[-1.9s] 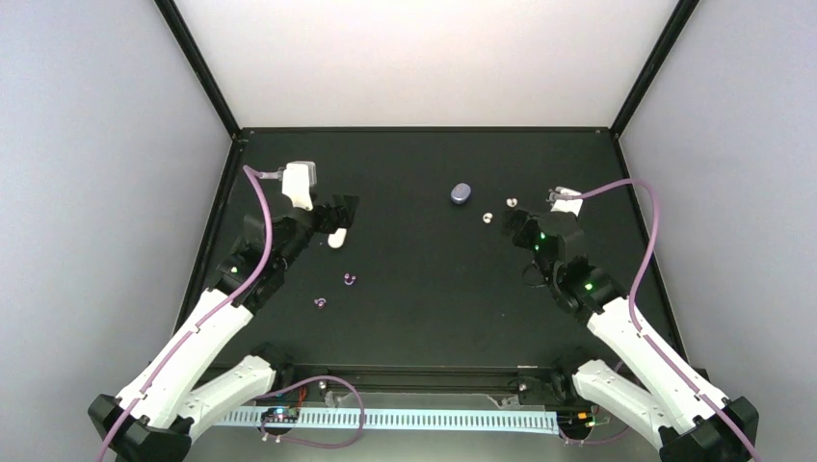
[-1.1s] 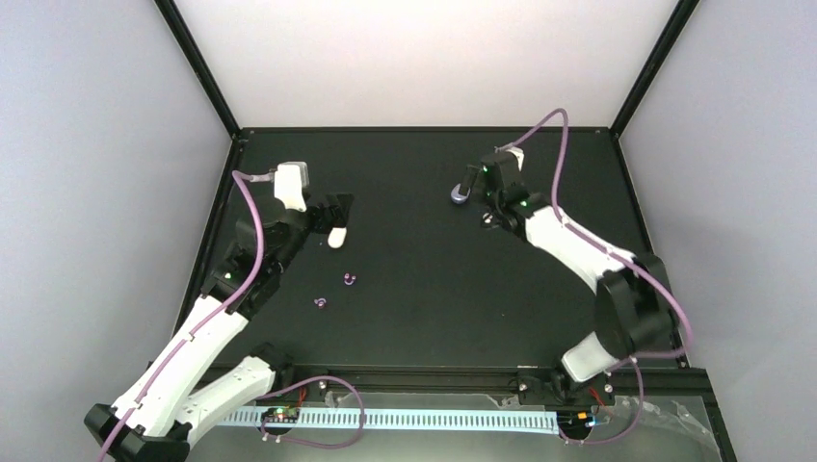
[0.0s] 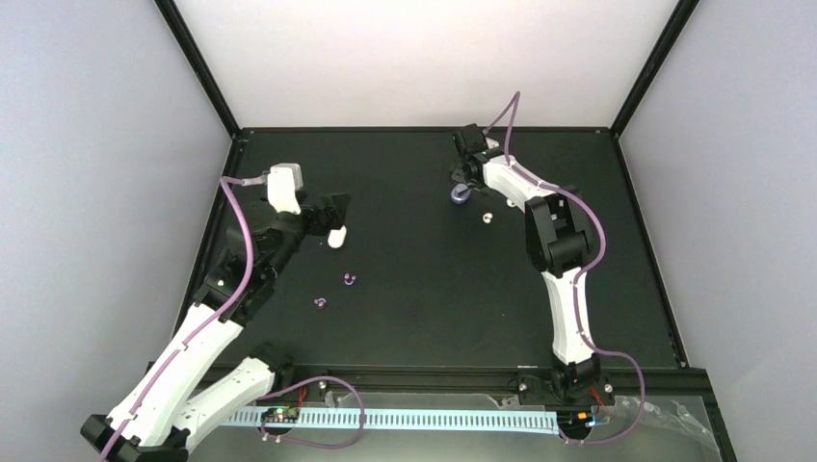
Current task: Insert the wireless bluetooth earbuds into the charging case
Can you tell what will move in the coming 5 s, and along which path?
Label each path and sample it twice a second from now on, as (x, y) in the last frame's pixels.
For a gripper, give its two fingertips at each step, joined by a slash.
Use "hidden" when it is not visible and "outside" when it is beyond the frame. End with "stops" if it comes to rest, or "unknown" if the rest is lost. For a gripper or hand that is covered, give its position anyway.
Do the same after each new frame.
lavender earbud charging case: (461, 194) (459, 199) (457, 205) (455, 226) (453, 257) (454, 259) (454, 261) (452, 261) (450, 262) hidden hidden
right gripper: (460, 195)/(453, 180) (457, 200)/(450, 186) (455, 205)/(446, 192) (452, 226)/(442, 214) (452, 256)/(440, 245) (454, 261)/(442, 252) (454, 267)/(441, 259) (452, 269)/(439, 259) (450, 270)/(437, 259) (452, 272)/(438, 261) (457, 275)/(441, 265)

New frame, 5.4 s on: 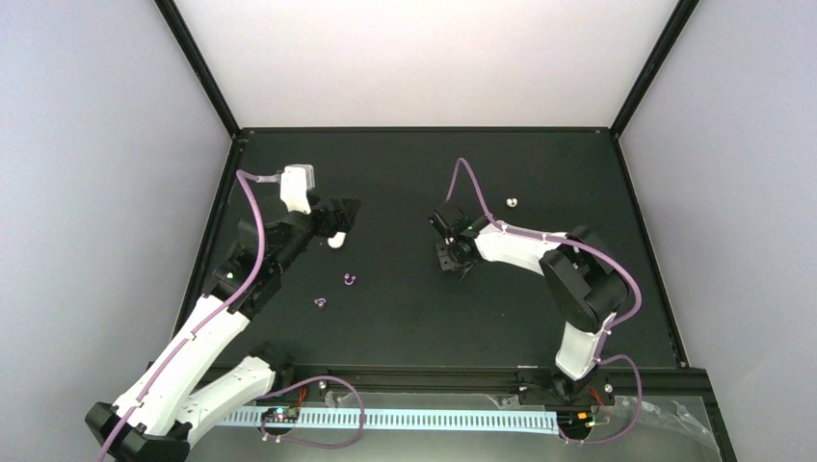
lavender earbud charging case: hidden hidden hidden (446, 263) (446, 263) (446, 263) hidden (447, 244) (458, 253) (455, 258) (453, 260)
left gripper: (361, 199)/(351, 230) (361, 199)/(351, 230) (361, 199)/(351, 230) (361, 199)/(351, 230) (361, 199)/(351, 230) (361, 199)/(351, 230) (362, 200)/(352, 230) (377, 211)/(361, 239) (417, 259)/(410, 270) (439, 252)/(436, 266) (450, 256)/(449, 266)
right gripper: (461, 277)/(443, 268) (458, 279)/(440, 270) (455, 281)/(438, 273) (450, 280)/(434, 271) (448, 273)/(435, 266) (447, 274)/(434, 267) (457, 275)/(442, 267) (449, 262)/(442, 248) (454, 266)/(456, 250) (451, 270)/(455, 254) (448, 272)/(453, 256)

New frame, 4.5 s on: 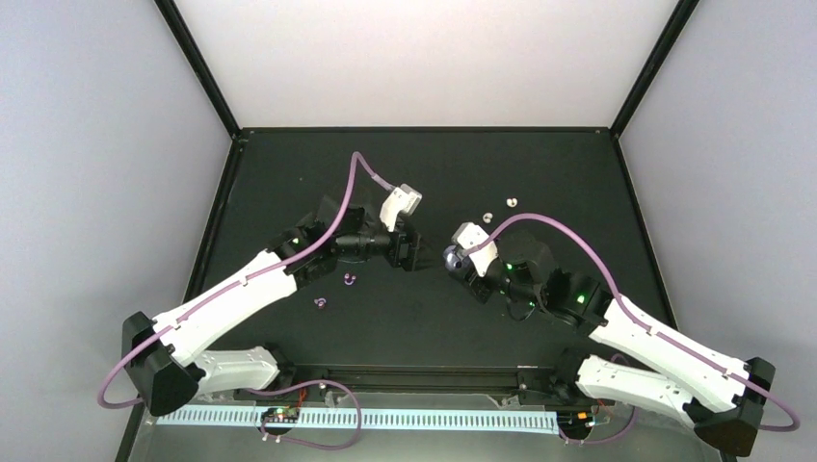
lavender earbud charging case: (454, 258) (453, 260) (452, 259) (451, 258) (450, 257) (442, 254) (423, 245) (413, 253) (410, 261) (396, 273) (393, 275)
left gripper: (440, 251)/(438, 265) (450, 256)/(449, 266) (453, 258)/(452, 267) (453, 259)/(452, 267) (453, 259)/(452, 267) (445, 255)/(445, 263) (424, 243)/(427, 253) (413, 249)/(418, 262) (409, 257)/(414, 271) (395, 270)/(398, 284) (393, 271)/(396, 286)
right gripper: (451, 271)/(454, 254) (448, 272)/(453, 256) (446, 272)/(452, 255) (444, 271)/(450, 254) (442, 271)/(449, 252) (443, 273)/(455, 250) (449, 276)/(475, 245) (434, 285)/(459, 248) (424, 281)/(452, 232) (410, 282)/(427, 226) (397, 281)/(415, 228)

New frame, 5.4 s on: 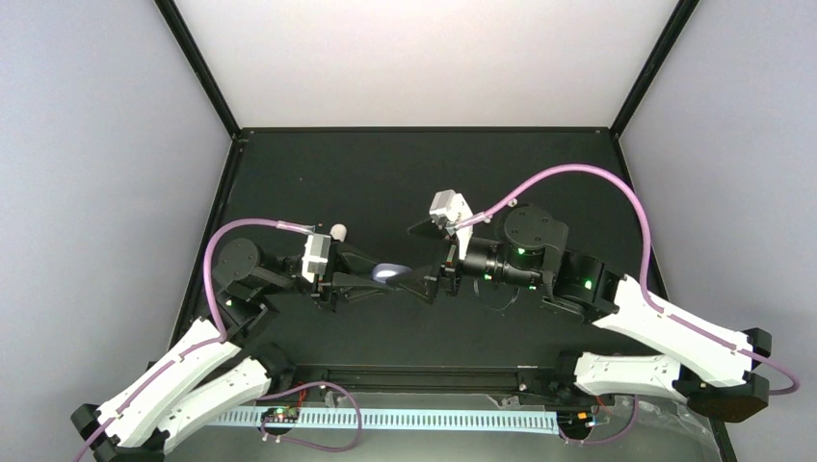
right gripper: (386, 281)/(406, 230) (386, 270)/(412, 222) (388, 258)/(419, 213) (386, 271)/(414, 224) (385, 283)/(408, 235) (386, 285)/(410, 237) (390, 275)/(418, 229) (394, 273)/(420, 227) (396, 286)/(413, 239) (395, 298)/(402, 260) (394, 298)/(400, 271)

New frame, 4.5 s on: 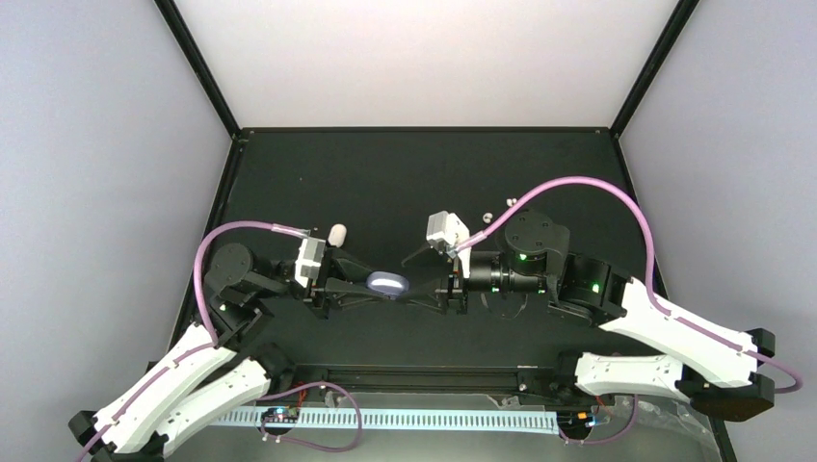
right gripper: (394, 299)/(401, 263) (394, 298)/(400, 272) (393, 297)/(401, 276) (395, 297)/(403, 274) (396, 296)/(405, 273) (395, 294)/(404, 272) (394, 294)/(403, 273) (394, 295)/(403, 273) (394, 301)/(402, 269) (395, 307)/(403, 254) (393, 285)/(412, 236)

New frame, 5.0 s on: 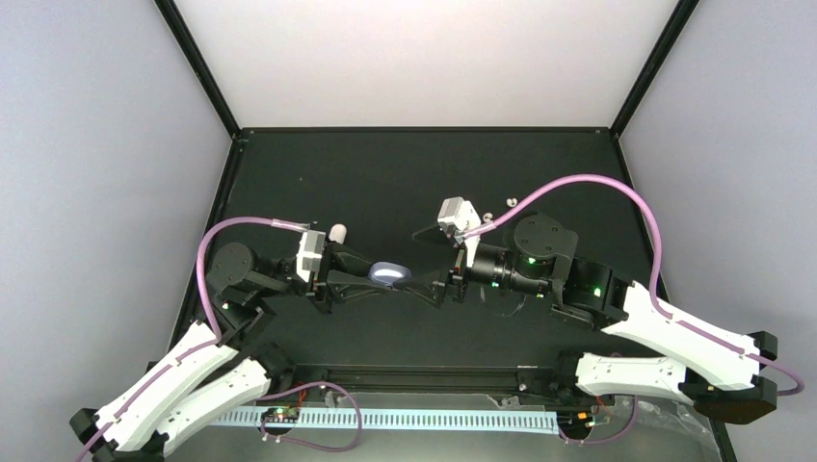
lavender earbud charging case: (389, 274) (383, 272) (377, 269) (363, 276) (349, 283) stops
left gripper: (389, 272)/(392, 287) (384, 272)/(386, 287) (378, 272)/(381, 286) (365, 279)/(368, 293) (352, 287)/(355, 301) stops
right gripper: (393, 283)/(412, 235) (406, 265)/(429, 223) (419, 247)/(447, 212) (389, 264)/(401, 239) (356, 285)/(349, 271) stops

